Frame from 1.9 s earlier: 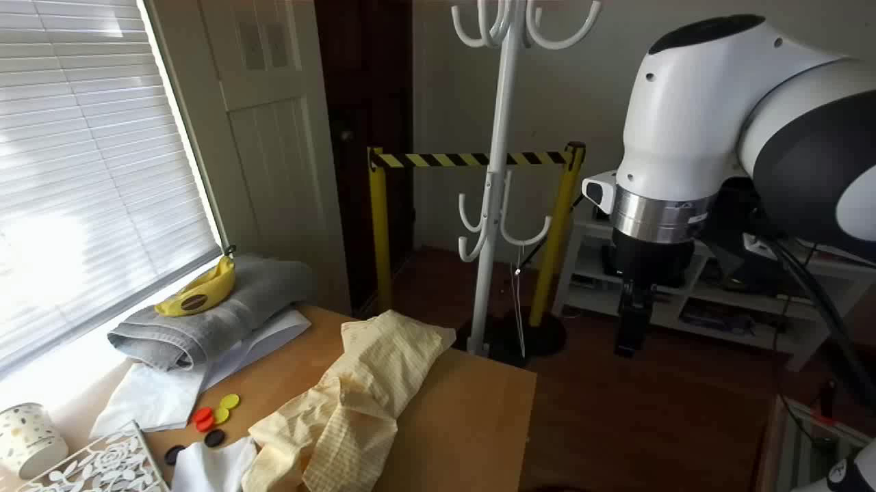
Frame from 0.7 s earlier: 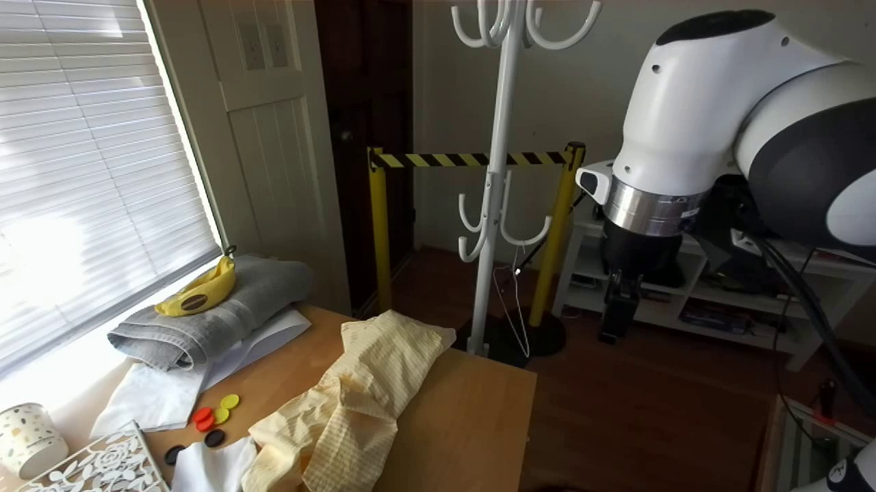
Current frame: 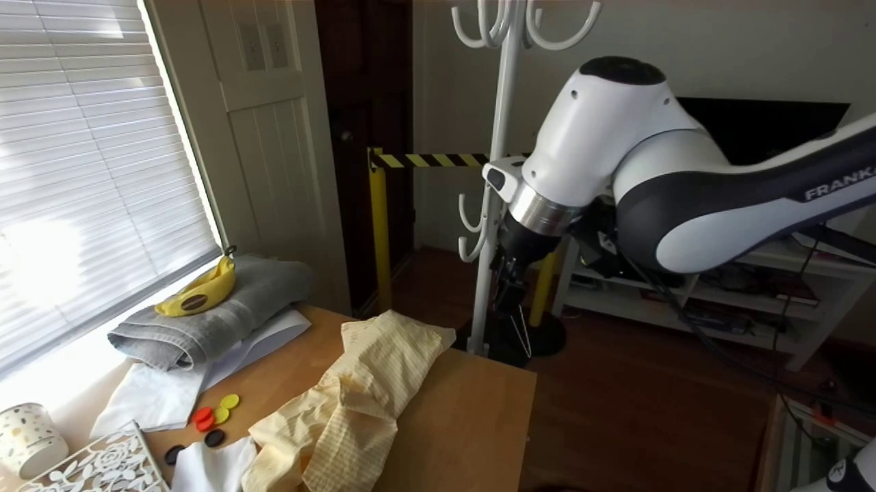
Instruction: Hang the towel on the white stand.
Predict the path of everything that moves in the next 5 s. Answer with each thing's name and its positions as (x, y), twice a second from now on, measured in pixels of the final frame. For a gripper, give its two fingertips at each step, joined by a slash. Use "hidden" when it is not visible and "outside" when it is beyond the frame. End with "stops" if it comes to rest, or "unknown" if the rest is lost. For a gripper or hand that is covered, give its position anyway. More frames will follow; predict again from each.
gripper: (496, 269)/(493, 311) (469, 276)/(464, 318) (473, 275)/(466, 316) (456, 286)/(444, 325) (419, 328)/(410, 369) (421, 318)/(411, 359) (413, 337)/(398, 381) (380, 351)/(366, 397) (353, 354)/(337, 401) (348, 361)/(337, 394) (356, 397)/(354, 405)

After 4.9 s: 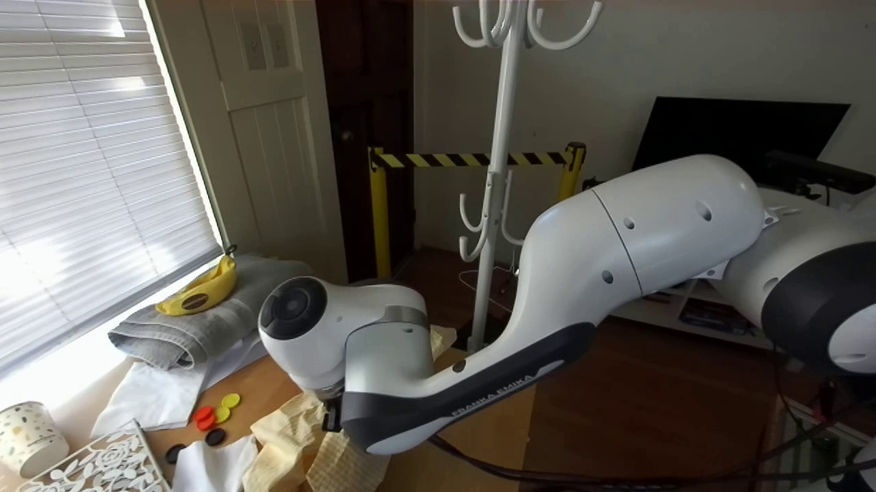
yellow striped towel: (352, 403) (350, 405) (352, 397) (358, 375) (393, 320) (453, 235) (458, 229) (460, 225) (463, 217) (487, 213) (524, 204)
gripper: (353, 393)/(350, 405) (361, 399)/(361, 400) (348, 330)/(348, 331) (370, 296)/(369, 298) (386, 194)/(385, 195) (472, 49)/(470, 50) (473, 59)/(471, 60) outside outside outside outside

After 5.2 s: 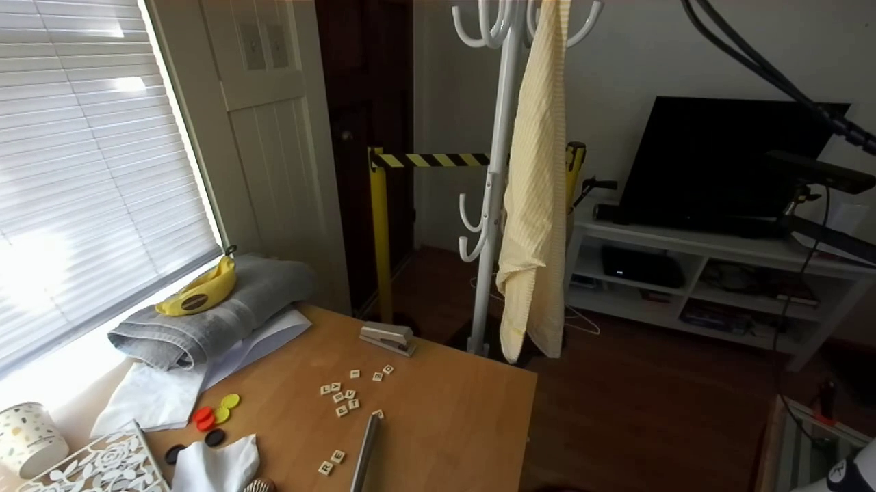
yellow striped towel: (537, 197) (483, 189) (412, 175) (421, 161) (468, 156) (438, 165) (430, 172) (446, 168) (456, 160) (466, 152) (475, 146)

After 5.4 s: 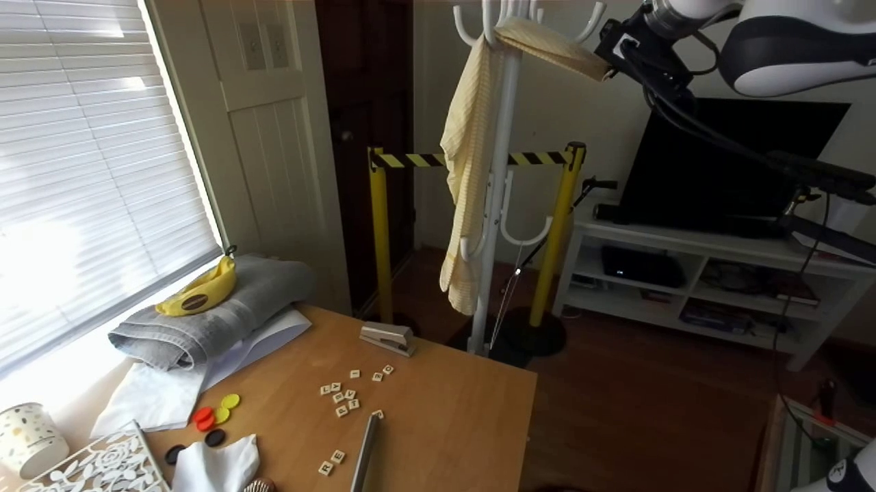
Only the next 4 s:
yellow striped towel: (482, 141) (482, 142) (482, 142) (480, 143) (479, 132) (491, 120) (503, 116) (495, 121) (488, 126)
gripper: (611, 70)/(610, 69) (600, 102)/(599, 101) (594, 102)/(593, 101) (566, 143)/(565, 142) (538, 203)/(537, 203) (573, 227)/(572, 227) (577, 216)/(573, 216) (556, 221)/(534, 221) (564, 226)/(531, 234)

